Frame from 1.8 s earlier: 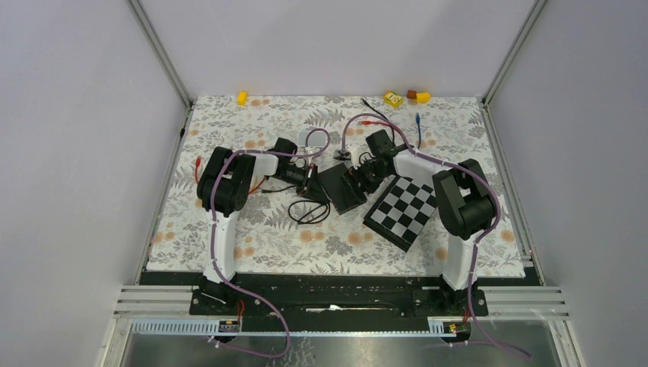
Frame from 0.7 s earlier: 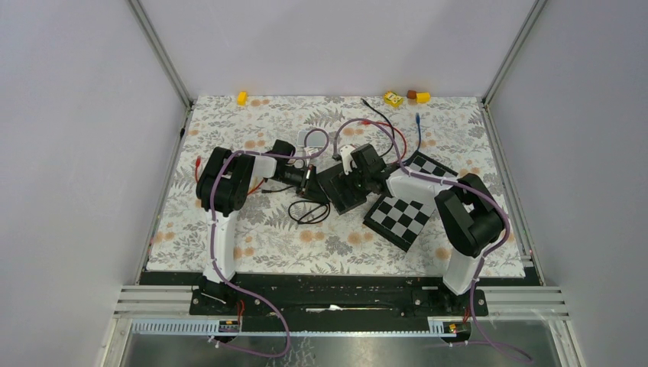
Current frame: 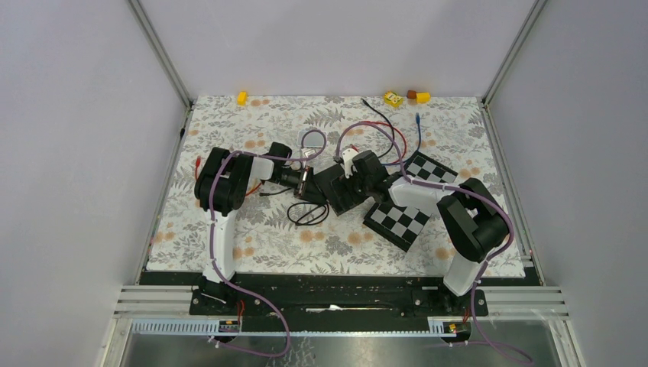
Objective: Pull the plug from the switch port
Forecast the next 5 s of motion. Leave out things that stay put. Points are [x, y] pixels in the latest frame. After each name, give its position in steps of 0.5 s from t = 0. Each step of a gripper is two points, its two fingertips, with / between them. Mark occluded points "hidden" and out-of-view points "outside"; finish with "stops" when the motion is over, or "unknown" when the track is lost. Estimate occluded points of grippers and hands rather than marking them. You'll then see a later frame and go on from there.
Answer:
robot's left gripper: [324, 202]/[325, 202] [325, 202]/[327, 200] [326, 202]/[328, 201] [315, 198]/[320, 201] [303, 198]/[308, 205] [311, 200]/[315, 214] [331, 229]/[331, 244] [325, 208]/[327, 223] [315, 213]/[317, 226] [305, 221]/[305, 221] [296, 213]/[296, 213]
robot's right gripper: [337, 203]/[357, 189] [337, 204]/[357, 189] [340, 202]/[359, 189] [345, 199]/[364, 187] [346, 202]/[364, 189] [347, 202]/[365, 188] [351, 197]/[369, 185] [350, 198]/[367, 185] [349, 199]/[367, 187] [346, 194]/[363, 182] [340, 199]/[356, 185]

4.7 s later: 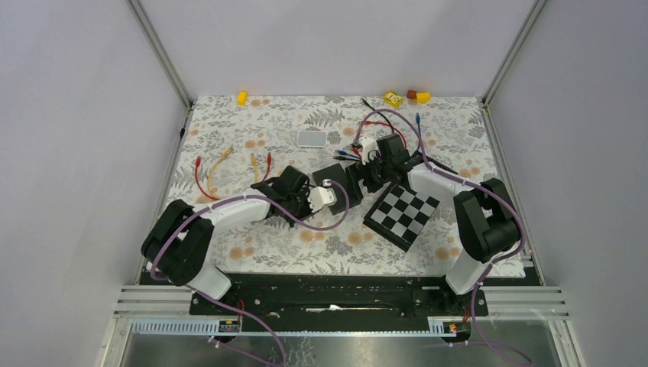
black network switch: [337, 189] [330, 189] [324, 190] stops
coiled black ethernet cable: [293, 209] [289, 205] [287, 200] [286, 194] [284, 189] [281, 190] [278, 192] stops
robot's left gripper: [304, 218]/[304, 218] [294, 216]/[294, 216] [303, 199]/[303, 199] [292, 185]/[292, 185] [281, 162]/[283, 163] [260, 160]/[273, 164] [248, 166]/[264, 171] [236, 175]/[255, 182] [236, 158]/[261, 165] [269, 160]/[288, 169] [298, 195]/[304, 197]
robot's right gripper: [345, 196]/[362, 184] [333, 201]/[349, 185] [335, 199]/[351, 183] [340, 196]/[356, 181] [341, 197]/[357, 182] [341, 200]/[358, 185] stops

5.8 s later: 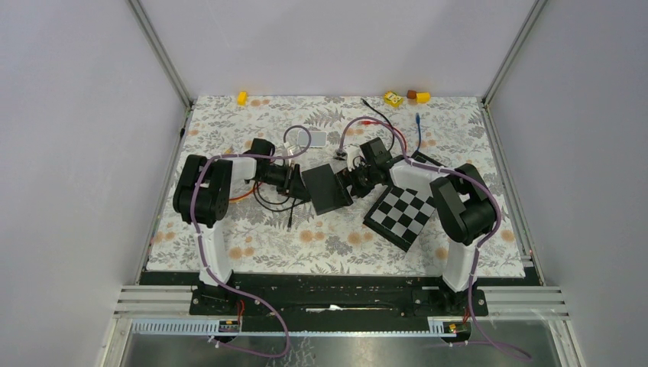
robot's right gripper: [336, 205]/[350, 194] [332, 204]/[346, 195] [332, 204]/[346, 195] [332, 203]/[346, 195] [336, 202]/[354, 188] [325, 199]/[343, 182] [317, 204]/[335, 186] stops

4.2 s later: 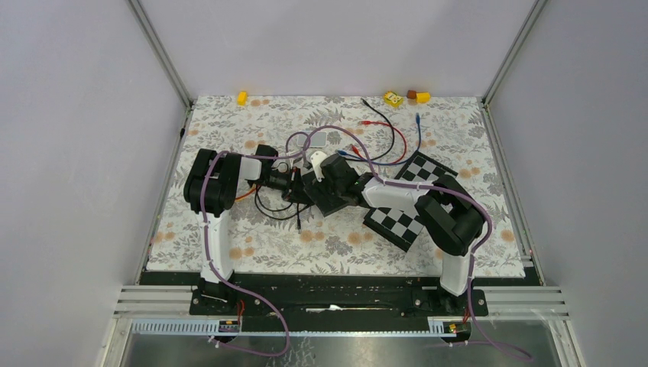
robot's right gripper: [319, 202]/[337, 183] [317, 201]/[336, 183] [317, 201]/[335, 182] [317, 200]/[336, 182] [320, 198]/[338, 180] [325, 196]/[342, 179] [328, 196]/[345, 179] stops

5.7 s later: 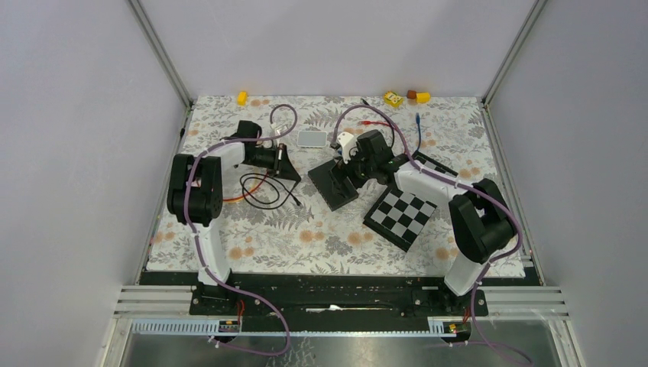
black network switch: [333, 186] [333, 186] [333, 186] [333, 186] [333, 186] [333, 186] [333, 186] [330, 186] [320, 190] [309, 195] [309, 196]
coiled black ethernet cable: [267, 191] [263, 180] [259, 169] [262, 158] [249, 169] [246, 171] stops
robot's left gripper: [301, 178]/[301, 178] [296, 157]/[296, 157] [285, 133]/[285, 133] [264, 108]/[264, 108] [246, 121]/[246, 121] [234, 130]/[250, 127] [225, 132]/[247, 128] [222, 135]/[245, 130] [219, 143]/[243, 140] [217, 147]/[242, 146] [216, 148]/[242, 149]
robot's right gripper: [334, 191]/[350, 173] [337, 189]/[353, 171] [340, 186]/[357, 169] [342, 185]/[358, 168] [343, 187]/[359, 170] [339, 188]/[355, 174] [331, 185]/[346, 172] [323, 183]/[336, 172] [297, 193]/[307, 179] [314, 196]/[326, 176] [333, 210]/[344, 187]

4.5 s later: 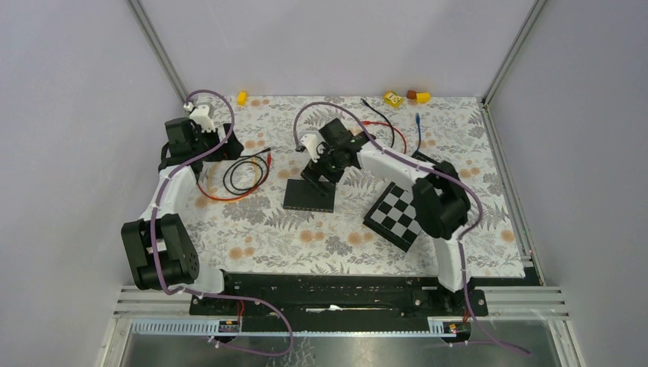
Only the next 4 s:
robot's left gripper: [217, 147]/[242, 146] [216, 148]/[241, 149] [217, 150]/[242, 151] [217, 151]/[242, 152] [214, 151]/[240, 152] [222, 144]/[248, 148] [236, 127]/[265, 133] [233, 129]/[262, 135] unknown
robot's right gripper: [316, 195]/[328, 175] [332, 210]/[343, 186] [319, 217]/[327, 191] [313, 206]/[321, 181] [316, 204]/[324, 178] [362, 153]/[386, 133] [388, 149]/[417, 136] [387, 153]/[416, 140] unknown

